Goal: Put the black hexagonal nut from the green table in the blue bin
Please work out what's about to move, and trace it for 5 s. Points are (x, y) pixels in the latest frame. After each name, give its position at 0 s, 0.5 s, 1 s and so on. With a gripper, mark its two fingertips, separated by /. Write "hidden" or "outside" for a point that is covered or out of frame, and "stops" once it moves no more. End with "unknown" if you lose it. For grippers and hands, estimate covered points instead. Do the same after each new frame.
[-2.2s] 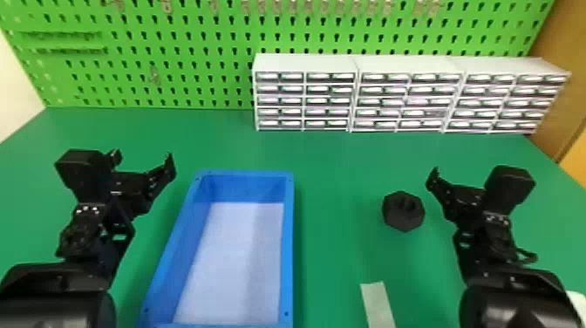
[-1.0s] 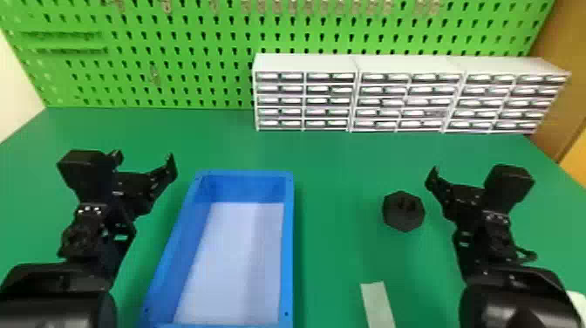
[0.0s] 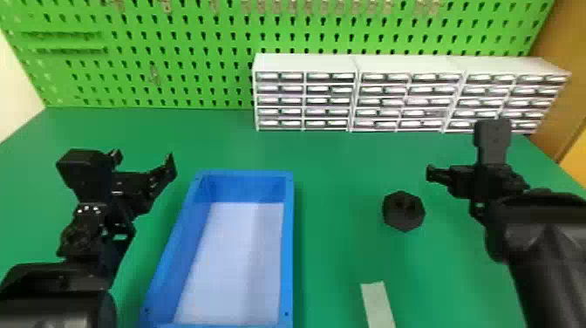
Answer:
black hexagonal nut: (403, 212) (403, 212) (403, 212) (403, 212) (403, 212) (403, 212) (407, 210) (406, 197) (403, 182) (401, 166) (380, 147)
robot's right gripper: (433, 167)/(479, 166) (421, 175)/(463, 170) (419, 191)/(458, 185) (415, 194)/(453, 187) (408, 198)/(445, 193) (407, 203)/(442, 198) (409, 207)/(430, 203) (411, 206)/(422, 204) (412, 191)/(420, 189) (411, 165)/(419, 165) (390, 142)/(398, 142)

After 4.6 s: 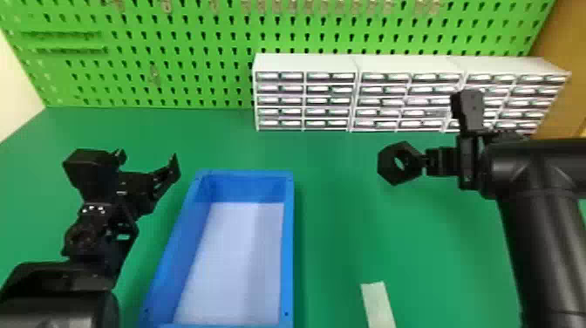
black hexagonal nut: (400, 163) (375, 143) (321, 147) (261, 172) (230, 202) (213, 229) (220, 235) (226, 239) (227, 250) stops
robot's left gripper: (125, 150)/(174, 154) (125, 148)/(174, 152) (125, 145)/(174, 149) (123, 143)/(173, 147) (124, 137)/(175, 142) (122, 138)/(173, 142) stops
robot's right gripper: (407, 161)/(416, 160) (384, 139)/(392, 138) (330, 139)/(337, 137) (266, 164)/(273, 160) (232, 200)/(239, 194) (218, 219)/(225, 212) (226, 224)/(233, 217) (228, 231)/(249, 208) (231, 232)/(261, 198) (247, 197)/(279, 171) (299, 141)/(333, 126)

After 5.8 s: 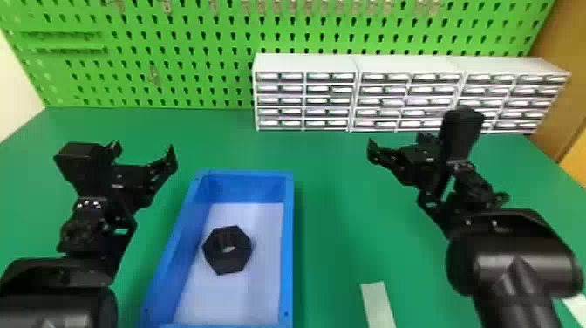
robot's right gripper: (371, 139)/(416, 133) (390, 148)/(438, 148) (396, 151)/(445, 151) (395, 153)/(445, 154) (392, 154)/(442, 156) (391, 157)/(440, 158) stops

